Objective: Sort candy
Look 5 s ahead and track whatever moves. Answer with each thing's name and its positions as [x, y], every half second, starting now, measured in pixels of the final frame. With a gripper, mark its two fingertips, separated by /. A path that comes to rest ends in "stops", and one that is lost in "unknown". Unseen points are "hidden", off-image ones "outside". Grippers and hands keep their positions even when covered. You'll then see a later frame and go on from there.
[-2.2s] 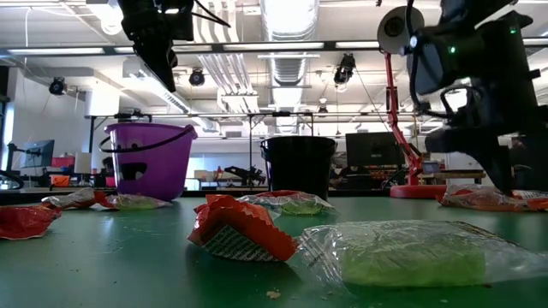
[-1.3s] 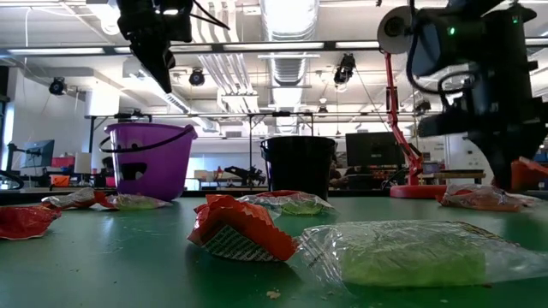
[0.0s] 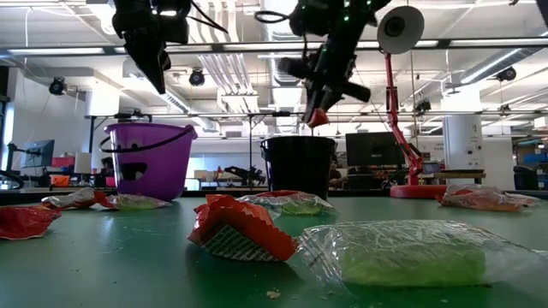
small red-orange candy packet: [318, 118] [298, 119] hidden hidden hidden hidden hidden hidden hidden hidden hidden
robot's left gripper: [162, 92]/[160, 89] [160, 92]/[158, 89] [144, 85]/[141, 79] [124, 46]/[117, 34] [119, 49]/[115, 36] [143, 58]/[142, 42] [166, 64]/[165, 48] [153, 80]/[153, 50] [76, 156]/[72, 140] outside outside
robot's right gripper: [307, 123]/[308, 123] [286, 118]/[290, 119] [281, 101]/[291, 104] [292, 78]/[301, 82] [343, 48]/[349, 52] outside outside outside/[377, 4] [376, 0]/[381, 7] outside/[382, 4] outside/[383, 2]

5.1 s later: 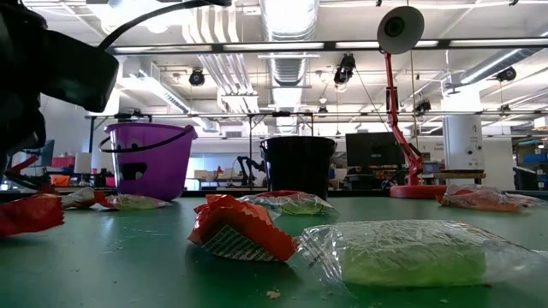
red candy packet: [27, 215] [32, 181] [108, 90] [204, 14] [242, 3] [250, 2] [252, 2] [259, 3] [267, 4] hidden hidden
robot's left gripper: outside outside [76, 68]/[76, 68] [215, 17]/[215, 17] outside outside outside outside outside outside outside
robot's right gripper: outside/[383, 1] outside outside outside outside outside outside outside outside outside outside

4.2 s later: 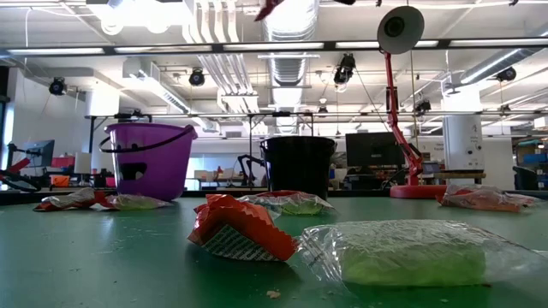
robot's left gripper: outside outside [213, 0]/outside [206, 6]/[204, 4] [200, 10]/[197, 9] [182, 24]/[177, 23] [201, 52]/[197, 50] [229, 110]/[227, 110] [264, 152]/[260, 153] [272, 183]/[267, 185] [271, 203]/[268, 204]
robot's right gripper: outside outside outside outside outside outside [423, 4]/[436, 13] [405, 12]/[417, 19] [384, 19]/[393, 25] [385, 14]/[394, 20] [385, 14]/[394, 20]

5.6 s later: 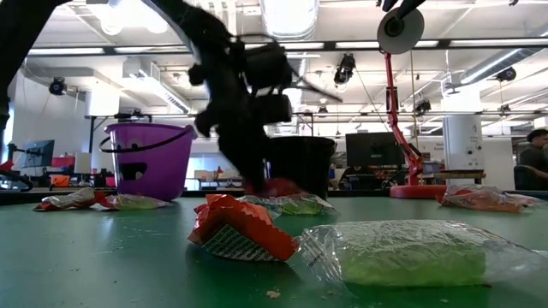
red candy packet: [276, 189] [275, 117] [274, 50] [277, 46] [293, 30] stops
robot's left gripper: [262, 188]/[262, 188] [260, 114]/[260, 114] [260, 52]/[260, 52] [262, 49]/[262, 49] [279, 34]/[279, 34] [282, 31]/[282, 31] [286, 28]/[286, 28] [288, 28]/[288, 28] [285, 34]/[285, 32] stops
robot's right gripper: [385, 14]/[394, 20] [389, 13]/[397, 19] [386, 16]/[394, 22] outside outside/[337, 16] [297, 10]/[315, 27] [294, 16]/[303, 24] [298, 21]/[298, 21] [299, 19]/[299, 19] [292, 12]/[292, 12] [288, 12]/[297, 22]

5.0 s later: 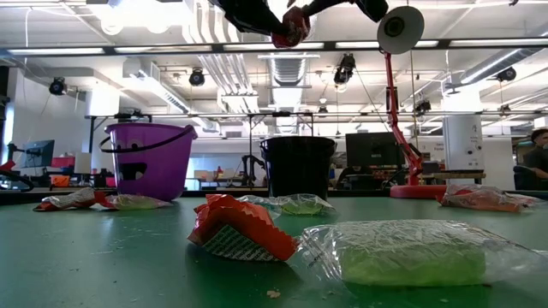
red candy packet: [291, 28] [291, 35] [291, 36] [294, 32] [297, 27] [295, 28] [302, 23] [353, 12] hidden hidden hidden
robot's left gripper: [285, 33]/[285, 33] [282, 40]/[282, 40] [281, 40]/[281, 40] [286, 34]/[286, 34] [291, 26]/[291, 26] [291, 28]/[291, 28] [278, 21]/[277, 17] [261, 39]/[258, 35] [250, 43]/[246, 39] [248, 42]/[245, 37] [245, 43]/[241, 38]
robot's right gripper: [288, 12]/[297, 22] [289, 8]/[301, 21] [299, 16]/[313, 28] [296, 18]/[311, 32] [296, 27]/[308, 38] [298, 28]/[298, 28] [298, 23]/[298, 23] outside outside outside outside

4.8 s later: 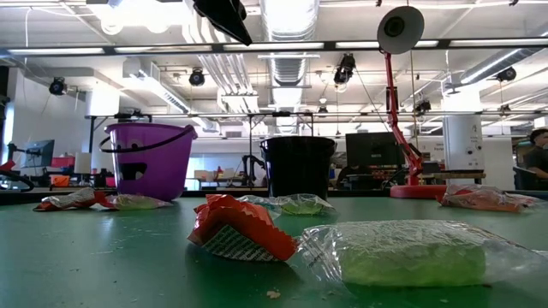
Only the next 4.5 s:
robot's left gripper: [247, 42]/[244, 37] [244, 42]/[240, 37] [218, 41]/[212, 34] [209, 22]/[205, 9] [226, 40]/[225, 22] [227, 61]/[214, 37] [237, 86]/[206, 73] [273, 95]/[234, 83] [242, 165]/[189, 159] [241, 242]/[192, 248]

